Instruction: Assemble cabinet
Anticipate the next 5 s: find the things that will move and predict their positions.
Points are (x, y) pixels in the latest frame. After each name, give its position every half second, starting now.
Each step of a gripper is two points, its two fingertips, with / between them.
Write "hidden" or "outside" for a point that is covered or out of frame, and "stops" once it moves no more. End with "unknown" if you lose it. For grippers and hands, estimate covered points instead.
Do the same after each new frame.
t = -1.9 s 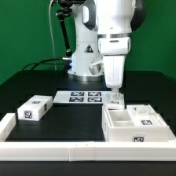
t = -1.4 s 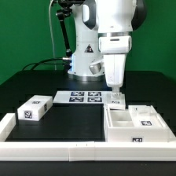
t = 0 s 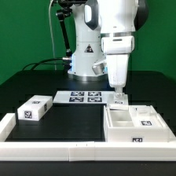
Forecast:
white cabinet door: (118, 102) (118, 102) (117, 102) (118, 103) (118, 104) (119, 107) (120, 110) (121, 113) (122, 115) (122, 117) (122, 117)
gripper: (119, 97)/(119, 96) (118, 97)/(118, 97) (118, 98)/(118, 97) (118, 98)/(118, 97) (117, 99)/(117, 98) (119, 102)/(119, 101) (120, 106)/(120, 105) (120, 107)/(120, 106) (122, 112)/(121, 111) (122, 113)/(121, 112) (121, 116)/(119, 107)

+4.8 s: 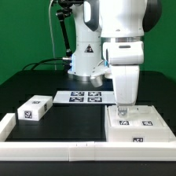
gripper: (122, 115)/(120, 110) (111, 113)/(112, 102) (110, 100)/(119, 93) (111, 99)/(127, 93) (109, 101)/(136, 96) (109, 101)/(140, 98) (111, 103)/(143, 101) (112, 114)/(143, 111) (111, 123)/(142, 119) (119, 122)/(134, 120) (126, 121)/(127, 121)

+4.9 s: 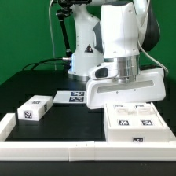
white cabinet door: (122, 115) (121, 112) (122, 109) (124, 107) (125, 112) (125, 118) (125, 121) stops
white cabinet body: (135, 125) (134, 121) (135, 117) (136, 112) (137, 114) (138, 116) stops
gripper: (126, 121)/(127, 121) (124, 116)/(124, 116) (126, 96)/(126, 96) (131, 84)/(131, 84) (131, 80)/(131, 80) (135, 75)/(135, 75) (136, 73)/(142, 73) (110, 82)/(134, 80) (75, 85)/(106, 83) (70, 87)/(101, 86) (33, 91)/(62, 92)

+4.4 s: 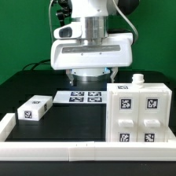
white cabinet top block: (35, 108) (35, 108) (35, 108) (35, 108) (35, 108) (35, 108) (35, 108) (41, 106) (51, 98) (73, 76) (82, 70)
gripper: (75, 86)/(106, 85) (41, 90)/(70, 91) (32, 92)/(61, 92) (23, 95)/(52, 96) (18, 97)/(45, 98) (19, 103)/(46, 105) (22, 107)/(48, 109) (29, 108)/(48, 109) (41, 98)/(61, 99) (60, 77)/(82, 76) (72, 71)/(95, 71)

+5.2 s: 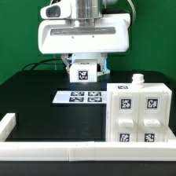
white cabinet top block: (84, 70) (99, 67) (114, 64) (128, 62) (139, 67) (141, 73) (140, 75) (140, 75) (140, 75) (139, 75) (141, 75)
gripper: (73, 72)/(96, 71) (91, 62)/(116, 61) (100, 62)/(126, 61) (110, 65)/(137, 64) (124, 69)/(151, 68) (123, 75)/(150, 74) (123, 77)/(150, 76) (123, 77)/(151, 76) (123, 76)/(151, 76) (127, 76)/(153, 77) (131, 75)/(152, 78)

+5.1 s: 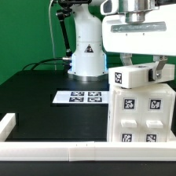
gripper: (132, 75)/(152, 78) (136, 74)/(146, 79) (141, 75)/(139, 80) (143, 74)/(137, 80) (144, 73)/(137, 82) (148, 63)/(143, 68) (145, 62)/(147, 67) (133, 63)/(159, 64) (127, 65)/(165, 62) (123, 66)/(165, 62) (122, 69)/(157, 63)

